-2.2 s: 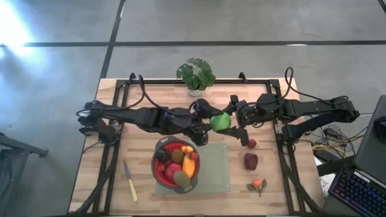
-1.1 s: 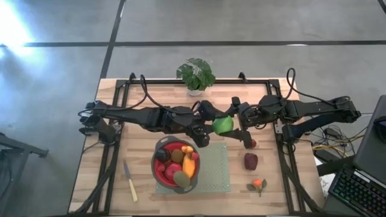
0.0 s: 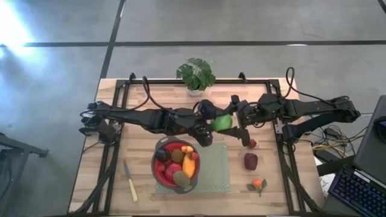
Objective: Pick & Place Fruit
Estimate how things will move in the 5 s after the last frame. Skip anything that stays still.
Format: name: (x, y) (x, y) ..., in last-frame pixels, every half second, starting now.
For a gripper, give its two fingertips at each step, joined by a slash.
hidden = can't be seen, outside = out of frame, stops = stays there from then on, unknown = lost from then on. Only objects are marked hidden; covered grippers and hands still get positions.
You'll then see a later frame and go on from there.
green apple: (221, 124) (221, 125) (219, 125) (208, 123) (183, 125) (173, 134) (175, 140) (177, 143) (179, 144) stops
robot's left gripper: (228, 112)/(221, 125) (230, 116)/(222, 129) (229, 116)/(222, 129) (216, 111)/(211, 127) (185, 113)/(183, 134) (177, 128)/(173, 147) (182, 133)/(173, 149) (183, 134)/(172, 149) (187, 135)/(175, 149) (184, 138)/(171, 150) (187, 132)/(174, 145)
robot's right gripper: (217, 131)/(214, 117) (217, 131)/(214, 117) (218, 132)/(215, 115) (236, 127)/(233, 112) (241, 107)/(246, 96) (242, 106)/(246, 97) (242, 105)/(245, 98) (242, 105)/(245, 98) stops

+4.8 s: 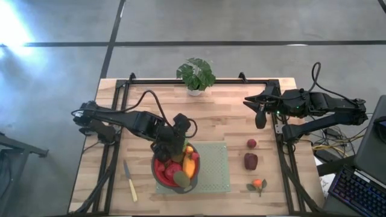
robot's left gripper: (186, 130)/(173, 143) (187, 136)/(173, 148) (183, 138)/(168, 150) (183, 139)/(169, 150) (184, 138)/(170, 150) (185, 138)/(171, 151) (185, 140)/(172, 153) (193, 142)/(181, 160) (203, 113)/(200, 136) (199, 82)/(200, 105) (185, 58)/(188, 82)
robot's right gripper: (243, 103)/(244, 100) (243, 102)/(244, 100) (243, 103)/(245, 98) (243, 103)/(245, 97) (242, 104)/(245, 97) (242, 105)/(246, 96) (242, 106)/(246, 95) (241, 107)/(246, 94) (248, 120)/(249, 103) (252, 124)/(250, 107) (241, 127)/(240, 110)

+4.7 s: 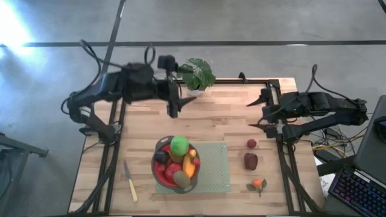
small red plum: (252, 143) (252, 143) (252, 143) (252, 143) (252, 143) (252, 143) hidden hidden hidden hidden (220, 145)
robot's left gripper: (195, 72)/(196, 96) (178, 57)/(182, 79) (174, 53)/(178, 74) (171, 53)/(175, 74) stops
robot's right gripper: (249, 125)/(246, 108) (246, 124)/(249, 110) (253, 122)/(263, 113) (247, 126)/(257, 118) (248, 135)/(260, 129) (244, 143)/(256, 138) (245, 147)/(255, 142) (246, 146)/(252, 143) (235, 139)/(239, 135) (225, 138)/(226, 131) (220, 149)/(219, 140)

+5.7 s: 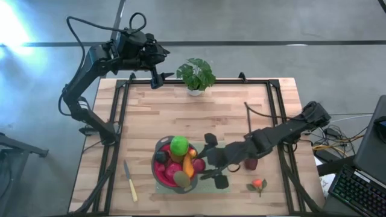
robot's right gripper: (197, 173)/(195, 161) (189, 170)/(188, 159) (188, 170)/(186, 156) (191, 170)/(189, 154) (228, 166)/(231, 151) (240, 171)/(245, 160) (242, 173)/(254, 161) (246, 169)/(262, 162) (244, 167)/(260, 164) (243, 164)/(258, 162) (244, 164)/(255, 163)

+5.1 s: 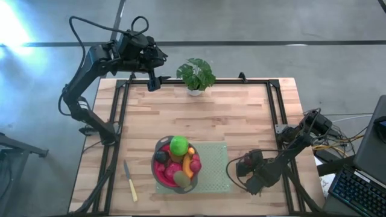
dark red apple: (251, 162) (253, 158) (245, 148) (242, 142) (241, 138) (239, 135) (230, 129) (220, 125) (216, 124) (214, 123) (191, 122)
robot's left gripper: (166, 57)/(170, 77) (166, 57)/(170, 77) (168, 58)/(172, 77) (184, 68)/(186, 85) (211, 84)/(210, 104) (225, 108)/(218, 130) (226, 113)/(218, 137) (226, 113)/(218, 137) (225, 115)/(218, 135) (224, 116)/(218, 133) (205, 116)/(198, 133)
robot's right gripper: (245, 164)/(254, 163) (249, 166)/(259, 163) (241, 155)/(250, 149) (236, 143)/(244, 134) (234, 142)/(240, 130) (234, 142)/(240, 128) (224, 133)/(230, 119) (212, 134)/(217, 119) (210, 132)/(215, 118) (212, 133)/(217, 116) (238, 136)/(243, 119)

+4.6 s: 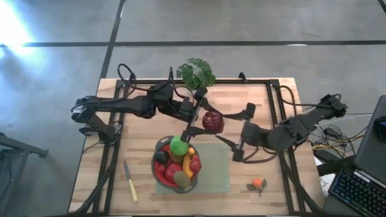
dark red apple: (213, 122) (186, 122) (167, 139) (173, 156) (175, 163) (175, 163) (174, 163) (172, 162) stops
robot's left gripper: (222, 115)/(216, 133) (197, 115)/(191, 132) (177, 132)/(170, 147) (180, 153)/(175, 168) (183, 157)/(179, 172) (181, 156)/(177, 172) (181, 155)/(176, 173) (180, 153)/(174, 173) (178, 143)/(171, 163) (165, 116)/(160, 138) (151, 94)/(149, 117)
robot's right gripper: (216, 135)/(221, 116) (242, 132)/(249, 117) (255, 119)/(263, 109) (257, 116)/(264, 107) (257, 116)/(264, 107) (257, 117)/(265, 106) (257, 117)/(264, 107) (257, 116)/(263, 108) (253, 128)/(259, 119) (253, 159)/(258, 152) (266, 185)/(272, 179)

